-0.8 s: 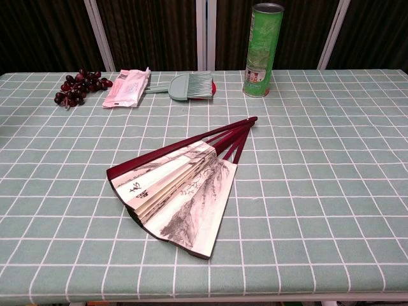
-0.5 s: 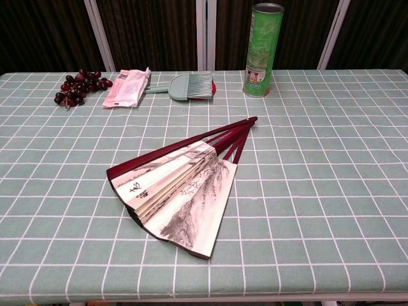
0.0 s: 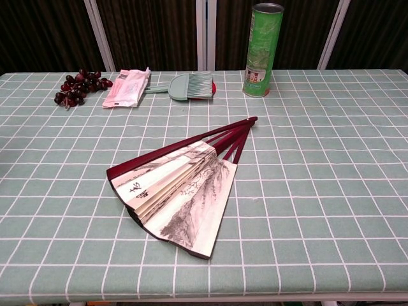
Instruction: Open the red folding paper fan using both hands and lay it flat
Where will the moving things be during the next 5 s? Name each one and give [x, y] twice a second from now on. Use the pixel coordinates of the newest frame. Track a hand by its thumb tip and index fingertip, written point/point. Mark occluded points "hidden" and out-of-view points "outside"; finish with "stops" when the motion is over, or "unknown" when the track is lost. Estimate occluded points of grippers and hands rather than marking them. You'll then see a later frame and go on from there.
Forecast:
red folding paper fan: [182, 186] [182, 186] [182, 186] [182, 186] [182, 186] [182, 186] [180, 191] [151, 162] [117, 92] [113, 55] [116, 47]
left robot hand: outside [69, 99]/[91, 62] [148, 128]/[165, 94] [176, 145]/[187, 113] [186, 154]/[194, 125] [187, 155]/[194, 132] [189, 155]/[191, 138] [170, 119]/[168, 103] [113, 38]/[111, 31] [83, 0]/[82, 0] [79, 0]/[78, 0]
right robot hand: outside outside outside outside outside outside outside outside [382, 113]/[344, 100] [325, 90]/[292, 81] [255, 61]/[238, 52]

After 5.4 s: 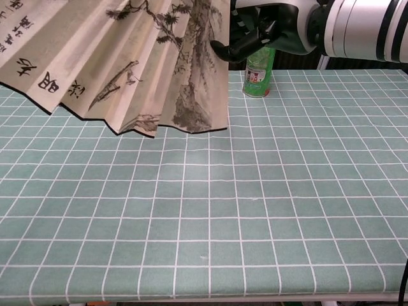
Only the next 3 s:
red folding paper fan: [113, 40] [155, 50] [182, 68] [200, 91] [206, 125] [203, 154] [206, 160]
left robot hand: [73, 0]/[73, 0] [81, 15]/[76, 6] [98, 70]/[98, 46] [110, 113]/[123, 89] [115, 155]/[150, 119] [129, 183]/[176, 122] [149, 177]/[183, 107]
right robot hand: [212, 43]/[210, 31] [257, 17]/[257, 6] [307, 19]/[300, 6] [330, 52]/[314, 42] [338, 99]/[316, 80] [354, 133]/[328, 81] [375, 142]/[351, 68]

